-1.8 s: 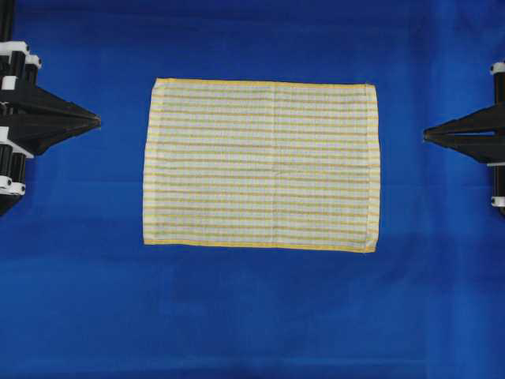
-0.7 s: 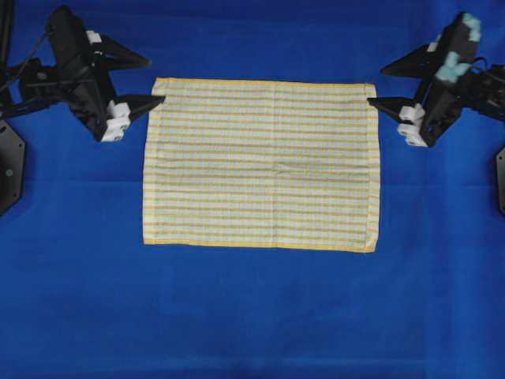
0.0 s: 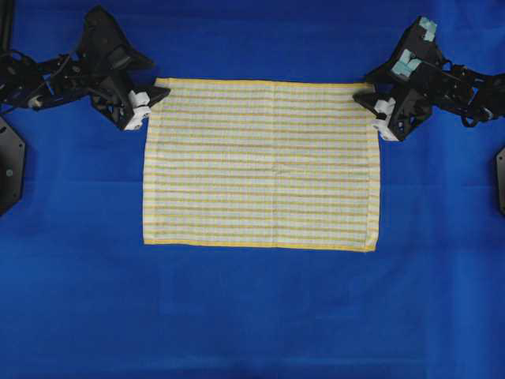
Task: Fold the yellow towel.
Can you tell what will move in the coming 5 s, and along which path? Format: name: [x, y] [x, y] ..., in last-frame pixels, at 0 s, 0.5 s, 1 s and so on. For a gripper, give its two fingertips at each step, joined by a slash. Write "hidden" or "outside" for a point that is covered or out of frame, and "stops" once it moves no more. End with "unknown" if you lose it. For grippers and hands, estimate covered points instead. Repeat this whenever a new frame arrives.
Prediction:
yellow checked towel: [262, 165] [263, 161] [264, 157] [264, 156] [264, 170] [263, 184] [263, 195] stops
robot's left gripper: [151, 64]/[168, 91] [165, 76]/[167, 80] [162, 70]/[164, 74] [163, 74]/[165, 78] [165, 129]/[166, 134] [161, 196]/[161, 201] [155, 203]/[154, 208] [156, 212]/[155, 217] [155, 209]/[155, 222] [162, 175]/[163, 218] [170, 135]/[178, 174]
robot's right gripper: [356, 97]/[372, 77] [359, 88]/[363, 83] [363, 77]/[367, 72] [366, 76]/[370, 71] [367, 122]/[370, 116] [366, 180]/[367, 173] [361, 197]/[363, 191] [358, 211]/[359, 204] [359, 233]/[364, 202] [357, 218]/[366, 178] [361, 173]/[376, 135]

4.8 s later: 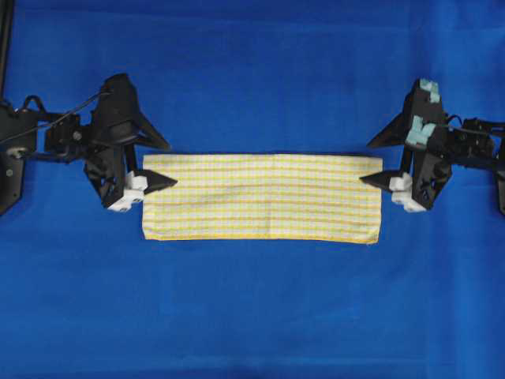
yellow checked towel: [262, 197] [262, 197] [261, 197] [261, 186] [266, 162] [280, 140] [299, 130] [313, 126] [306, 126] [296, 130] [290, 132]
robot's left gripper: [168, 144]/[175, 184] [167, 136]/[176, 174] [159, 156]/[161, 162] [157, 152]/[158, 156] [157, 153]/[158, 157] [197, 199]/[197, 204] [283, 218]/[283, 223] [336, 226]/[336, 231] [316, 228]/[316, 233] [287, 231]/[287, 236] [274, 233]/[274, 238]
robot's right gripper: [358, 179]/[372, 142] [361, 177]/[376, 141] [365, 166]/[368, 159] [367, 151]/[369, 145] [371, 136]/[373, 130] [350, 63]/[354, 57] [321, 10]/[324, 4] outside [312, 1]/outside [288, 5]/outside [278, 11]/[282, 5]

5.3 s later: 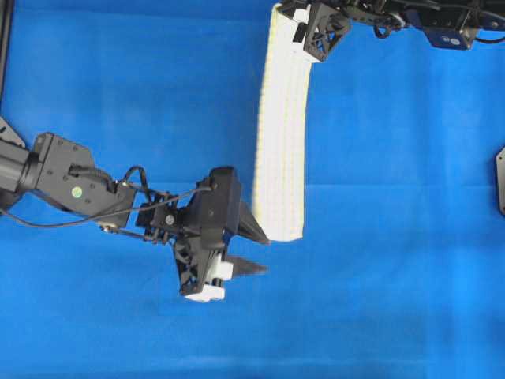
yellow checked towel: [282, 126] [270, 126] [264, 126] [264, 126] [264, 126] [264, 126] [264, 126] [263, 126] [263, 122] [264, 117] [264, 138]
robot's left gripper: [271, 238]/[268, 266] [273, 230]/[271, 262] [251, 151]/[252, 182] [235, 76]/[242, 115] [230, 60]/[240, 104] [229, 5]/[249, 46] outside/[254, 34] [239, 15]/[243, 21] [241, 17]/[243, 20] [238, 8]/[240, 12] [236, 65]/[238, 69]
robot's right gripper: [275, 10]/outside [263, 24]/outside [285, 29]/outside [319, 87]/[333, 53] [325, 83]/[343, 44] [305, 39]/[330, 7] [298, 32]/[323, 5] [298, 30]/[304, 23] [296, 26]/[301, 20] [296, 7]/[301, 1] [297, 58]/[301, 51]

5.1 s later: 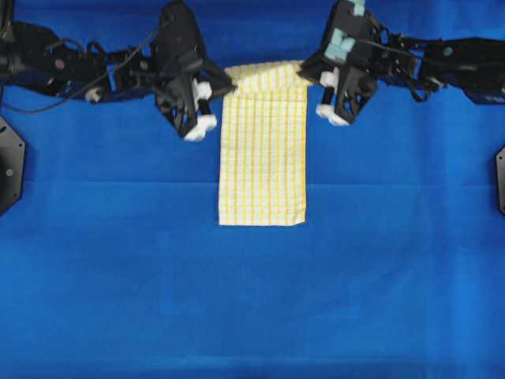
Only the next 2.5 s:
yellow checked towel: [264, 144] [264, 159] [263, 167] [262, 170] stops
robot's left gripper: [235, 83]/[236, 87] [230, 156]/[231, 160] [229, 186]/[229, 190] [226, 196]/[226, 201] [226, 207]/[226, 211] [225, 190]/[225, 225]
robot's right gripper: [298, 72]/[302, 65] [296, 135]/[299, 128] [295, 166]/[297, 158] [293, 186]/[295, 178] [293, 191]/[294, 183] [288, 213]/[297, 170]

